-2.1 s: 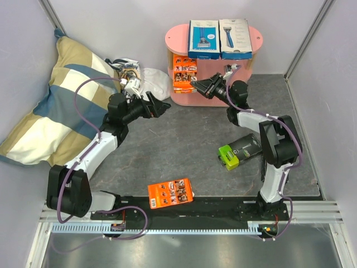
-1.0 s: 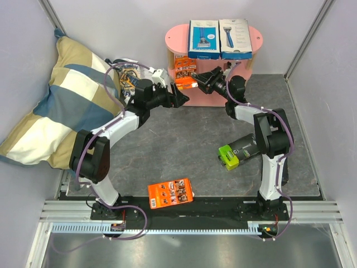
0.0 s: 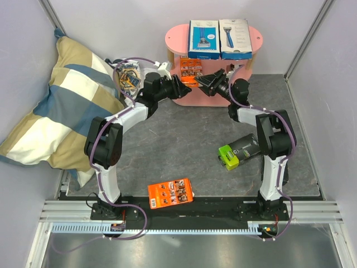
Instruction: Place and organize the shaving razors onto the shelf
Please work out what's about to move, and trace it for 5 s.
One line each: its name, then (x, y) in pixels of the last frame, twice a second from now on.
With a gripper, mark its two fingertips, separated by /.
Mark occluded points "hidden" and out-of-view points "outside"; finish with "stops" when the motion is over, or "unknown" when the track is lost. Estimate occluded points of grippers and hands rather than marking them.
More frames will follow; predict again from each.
orange razor pack: (171, 193) (171, 193) (171, 193) (171, 193) (171, 193) (170, 192) (169, 189) (169, 177) (170, 165) (171, 158) (170, 152)
robot's left gripper: (187, 90)/(191, 90) (187, 86)/(192, 86) (187, 93)/(194, 93) (172, 109)/(184, 111) (172, 158)/(185, 162) (179, 203)/(187, 207) (167, 207)/(175, 207) (161, 190)/(170, 188) (165, 177)/(174, 176) (156, 173)/(170, 171) (153, 166)/(166, 163)
robot's right gripper: (196, 78)/(197, 84) (198, 85)/(199, 91) (201, 96)/(203, 101) (200, 111)/(206, 114) (181, 151)/(189, 150) (177, 161)/(185, 160) (172, 168)/(178, 166) (173, 170)/(178, 168) (177, 159)/(184, 157) stops

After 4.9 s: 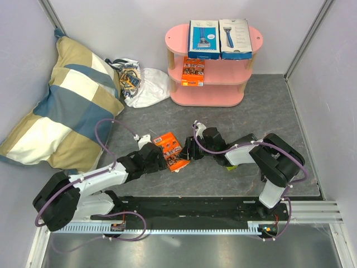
orange razor pack: (171, 151) (169, 153) (166, 156) (164, 156) (166, 150) (173, 151) (175, 151) (177, 149) (178, 149) (179, 143) (183, 129)
robot's left gripper: (153, 166)/(166, 163) (152, 166)/(165, 162) (150, 164)/(162, 158) (152, 164)/(163, 158) (159, 153)/(159, 153) (166, 152)/(166, 152) (167, 153)/(167, 153) (171, 152)/(171, 152) (166, 144)/(177, 141) (177, 137)/(178, 137) (178, 117)/(179, 117)
robot's right gripper: (177, 157)/(185, 156) (177, 157)/(184, 156) (173, 163)/(180, 162) (171, 163)/(177, 162) (171, 158)/(177, 158) (178, 156)/(185, 157) (183, 157)/(187, 160) (183, 156)/(185, 158) (184, 153)/(184, 153) (184, 156)/(186, 155) (190, 150)/(196, 149)

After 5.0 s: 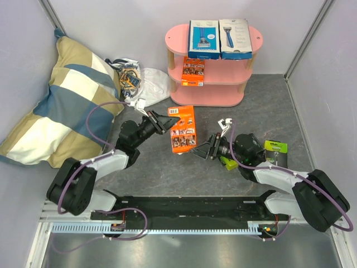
orange razor pack: (182, 129) (188, 125) (189, 125) (193, 119) (206, 102) (218, 79) (222, 66) (214, 65) (211, 66) (211, 67) (213, 68)
robot's left gripper: (178, 118)/(179, 118) (184, 111)/(184, 111) (186, 115)/(186, 114) (179, 107)/(185, 105) (160, 107)/(174, 107) (159, 112)/(173, 111) (159, 114)/(174, 114) (160, 115)/(174, 115) (160, 117)/(174, 116) (160, 117)/(174, 117) (163, 110)/(177, 110)
robot's right gripper: (190, 150)/(195, 149) (194, 145)/(198, 144) (195, 143)/(196, 143) (196, 138)/(197, 138) (211, 117)/(212, 118) (221, 94)/(222, 96) (226, 77)/(227, 79) (219, 77)/(220, 79) (215, 78)/(216, 81) (215, 77)/(217, 83) (215, 79)/(220, 87)

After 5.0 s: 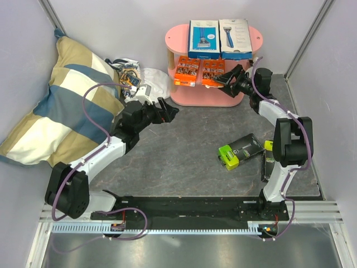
black and green razor box: (240, 151) (240, 151) (240, 151) (240, 151) (240, 151) (240, 150) (232, 154) (219, 169) (212, 185) (210, 187) (208, 190)
robot's left gripper: (164, 110)/(178, 109) (165, 109)/(179, 108) (168, 113)/(182, 113) (196, 123)/(209, 127) (217, 133)/(228, 138) (223, 143)/(231, 147) (218, 160)/(225, 163) (209, 189)/(216, 193) (201, 187)/(211, 190) (195, 196)/(206, 197) (199, 198)/(208, 196)
robot's right gripper: (215, 79)/(220, 88) (216, 88)/(222, 97) (219, 94)/(226, 103) (230, 125)/(242, 134) (239, 146)/(253, 157) (237, 153)/(250, 164) (231, 150)/(242, 157) (214, 167)/(223, 169) (214, 181)/(222, 183) (213, 183)/(221, 185) (211, 186)/(218, 189)

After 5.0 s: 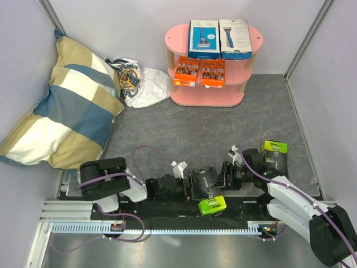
black and green razor box: (208, 190) (207, 190) (210, 183) (199, 159) (187, 133) (187, 127) (187, 128) (185, 133) (181, 129) (184, 109) (188, 98)
robot's left gripper: (199, 198)/(208, 196) (201, 197)/(206, 194) (203, 188)/(209, 188) (198, 159)/(203, 159) (182, 137)/(186, 137) (184, 131)/(185, 132) (184, 129)/(185, 130) (152, 102)/(164, 101) (147, 113)/(161, 110) (149, 115)/(163, 113) (152, 119)/(165, 117)
robot's right gripper: (211, 186)/(218, 189) (210, 187)/(216, 190) (209, 181)/(217, 184) (204, 152)/(215, 153) (200, 142)/(212, 141) (194, 144)/(201, 143) (195, 143)/(198, 142) (193, 152)/(197, 153) (185, 141)/(189, 143) (191, 119)/(194, 123) (192, 108)/(193, 112)

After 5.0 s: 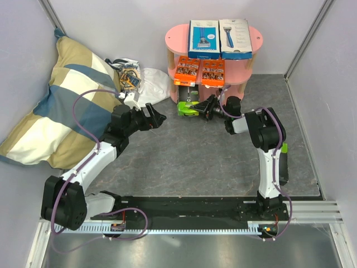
black and green razor box: (188, 97) (188, 95) (186, 93) (187, 93) (189, 92) (193, 91) stops
robot's left gripper: (152, 119)/(165, 117) (165, 124)/(176, 125) (177, 117)/(187, 116) (188, 116)/(190, 115) (191, 110)/(193, 109) (193, 108)/(195, 107) (195, 108)/(197, 107) (196, 125)/(204, 124) (228, 134)/(236, 137) (235, 147)/(243, 150) (234, 149)/(243, 152)
robot's right gripper: (192, 108)/(193, 112) (192, 104)/(193, 108) (192, 101)/(193, 108) (192, 100)/(193, 107) (193, 101)/(195, 107) (196, 105)/(197, 112) (199, 112)/(201, 120) (207, 118)/(217, 124) (243, 123)/(259, 132) (290, 140)/(302, 156) (288, 160)/(289, 163)

